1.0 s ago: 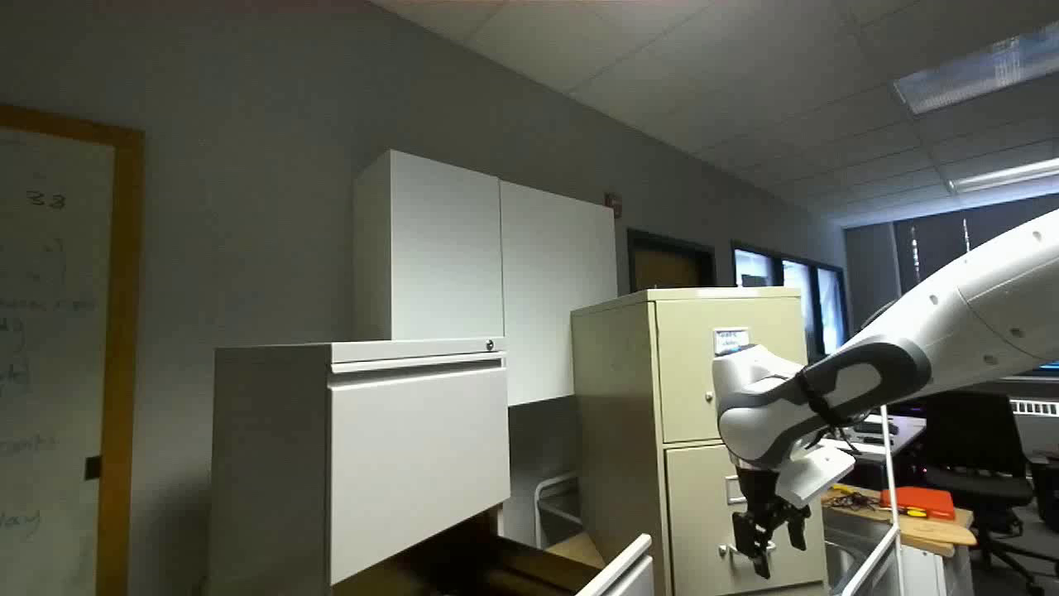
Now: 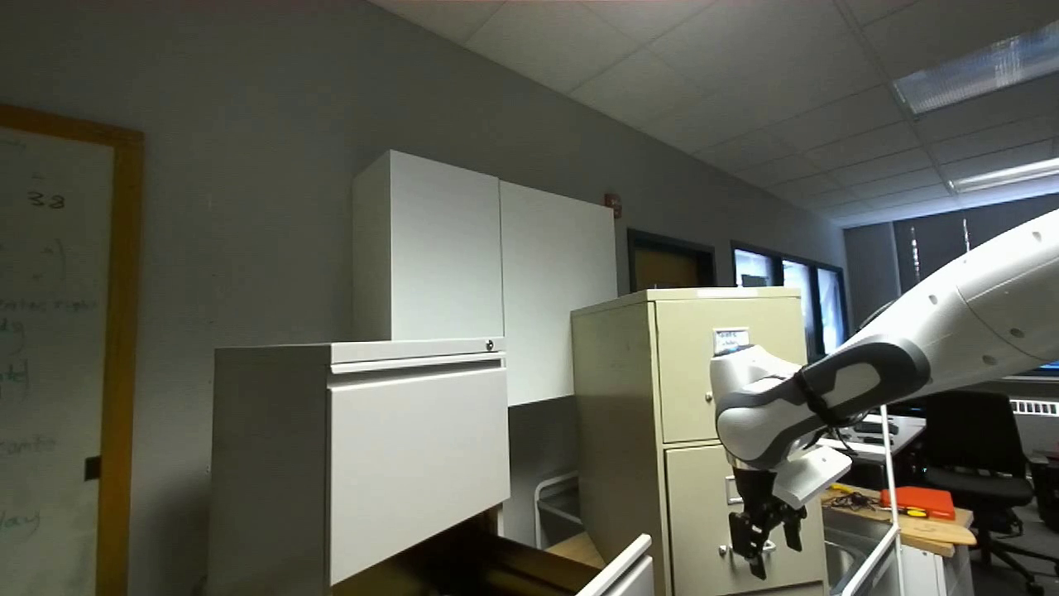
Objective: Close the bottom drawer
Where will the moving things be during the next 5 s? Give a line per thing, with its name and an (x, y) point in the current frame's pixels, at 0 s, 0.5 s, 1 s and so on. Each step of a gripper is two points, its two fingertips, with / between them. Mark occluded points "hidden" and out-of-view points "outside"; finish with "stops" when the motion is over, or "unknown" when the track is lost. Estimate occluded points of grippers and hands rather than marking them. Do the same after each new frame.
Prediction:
light gray cabinet drawer: (516, 570) (516, 570) (516, 570) (514, 570) (507, 570) (497, 568) (494, 567) (493, 566) (493, 566) (490, 566) (475, 566)
gripper: (797, 550)/(763, 576) (759, 567)/(734, 586) (705, 580)/(700, 585) (662, 561)/(661, 561) (631, 575)/(630, 575) (601, 547)/(601, 547) (578, 481)/(577, 481) (637, 538)/(637, 538) (662, 582)/(662, 582) outside outside

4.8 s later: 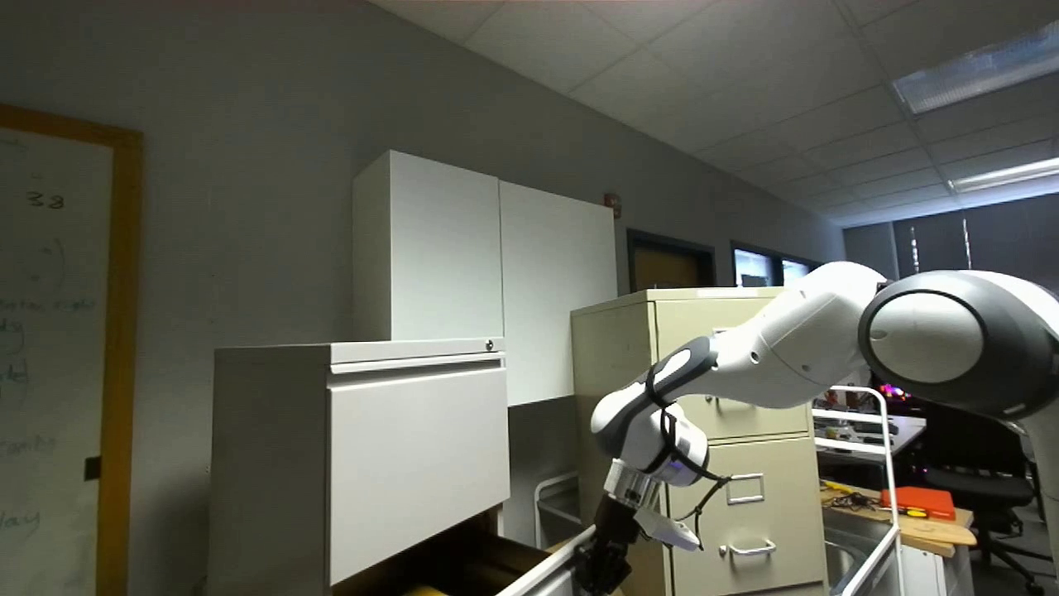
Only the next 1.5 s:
light gray cabinet drawer: (483, 566) (463, 565) (454, 567) (445, 571)
gripper: outside (549, 594)/(549, 594) (516, 563)/(516, 563) (493, 551)/(492, 551)

